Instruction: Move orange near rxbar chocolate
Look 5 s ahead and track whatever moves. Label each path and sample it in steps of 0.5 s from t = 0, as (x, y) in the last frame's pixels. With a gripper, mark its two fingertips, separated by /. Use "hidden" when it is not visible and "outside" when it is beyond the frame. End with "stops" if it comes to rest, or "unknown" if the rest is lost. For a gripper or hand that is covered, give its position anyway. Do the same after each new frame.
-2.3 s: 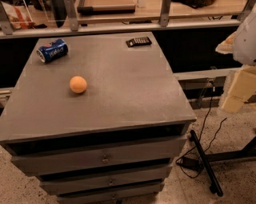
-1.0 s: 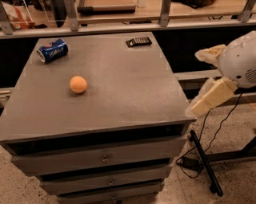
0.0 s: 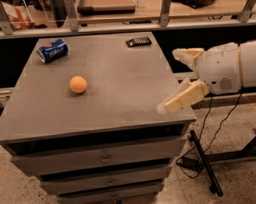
robot gripper: (159, 110)/(173, 53) (143, 107)/(158, 54) (127, 107)/(143, 57) (115, 109)/(132, 62) (101, 109)/(120, 64) (90, 108)/(111, 65) (84, 104)/(107, 65) (79, 102)/(102, 65) (76, 99)/(96, 67) (75, 95)/(89, 71) (74, 91)/(83, 75)

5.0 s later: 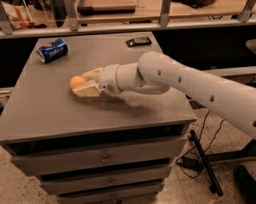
orange: (78, 84) (81, 81) (93, 72) (105, 63) (106, 62) (117, 59) (131, 51) (146, 43) (151, 41) (148, 43) (144, 44)
robot gripper: (74, 91)/(83, 75) (76, 87)/(85, 73) (87, 78)/(98, 65) (98, 69)/(112, 57) (98, 68)/(113, 57) (108, 65)/(125, 55) (121, 57)/(140, 47) (135, 47)/(155, 39) (141, 45)/(160, 39) (139, 47)/(157, 40) (136, 48)/(153, 41)

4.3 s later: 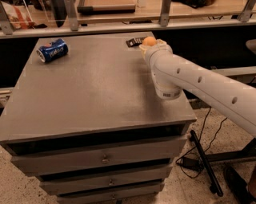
orange: (150, 43) (146, 44) (145, 44) (145, 43) (146, 42) (146, 43) (146, 43) (145, 44) (144, 44) stops
robot gripper: (140, 46)/(158, 40) (137, 47)/(154, 41) (136, 47)/(153, 40) (137, 47)/(154, 40) (138, 46)/(154, 39) (137, 46)/(155, 38) (137, 47)/(156, 38) (134, 48)/(159, 37) (129, 51)/(163, 36) (127, 53)/(170, 35) (132, 62)/(180, 45)

